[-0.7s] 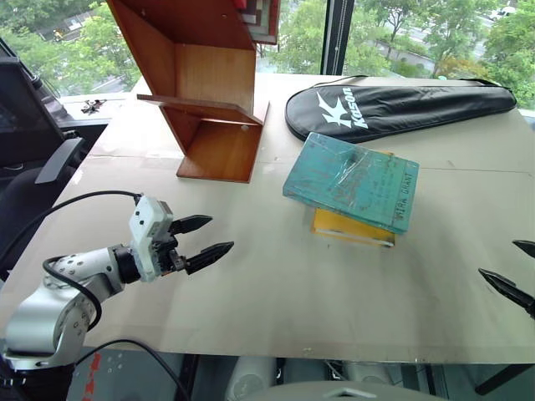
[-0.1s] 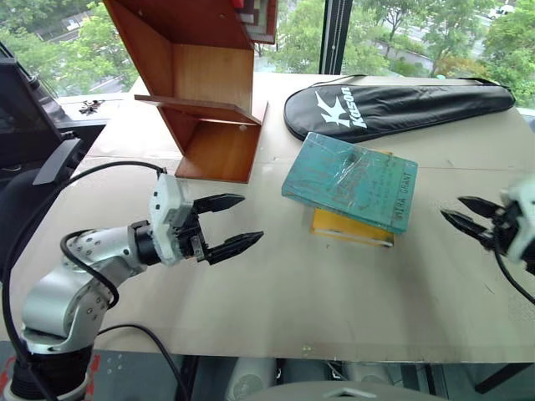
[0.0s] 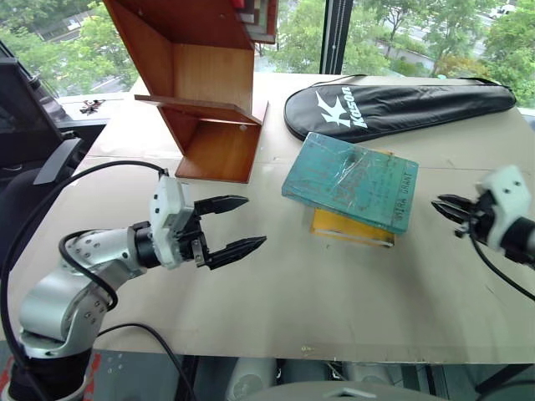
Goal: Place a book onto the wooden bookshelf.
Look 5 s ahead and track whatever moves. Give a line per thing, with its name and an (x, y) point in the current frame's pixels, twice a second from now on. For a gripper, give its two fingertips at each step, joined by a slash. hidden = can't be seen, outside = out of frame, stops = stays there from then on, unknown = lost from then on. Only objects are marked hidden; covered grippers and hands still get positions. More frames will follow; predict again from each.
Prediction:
teal plastic-wrapped book: (350, 181) (350, 181) (350, 181) (338, 179) (327, 177) (331, 179) (321, 187) (303, 161) (291, 31) (213, 77) (198, 90)
left gripper: (249, 200)/(267, 237) (249, 203)/(267, 242) (249, 207)/(267, 247) (245, 210)/(265, 246) (268, 198)/(272, 223) (300, 179)/(294, 200) (299, 185)/(294, 202) (281, 168)/(277, 182) (258, 36)/(254, 66) (219, 66)/(217, 93) (201, 72)/(209, 102)
right gripper: (437, 196)/(431, 202) (429, 198)/(426, 203) (421, 200)/(421, 204) (392, 202)/(393, 206) (407, 204)/(390, 232) (423, 210)/(393, 255) (422, 204)/(392, 249) (424, 187)/(397, 229) (428, 164)/(403, 204) (424, 142)/(396, 187) (435, 129)/(405, 175)

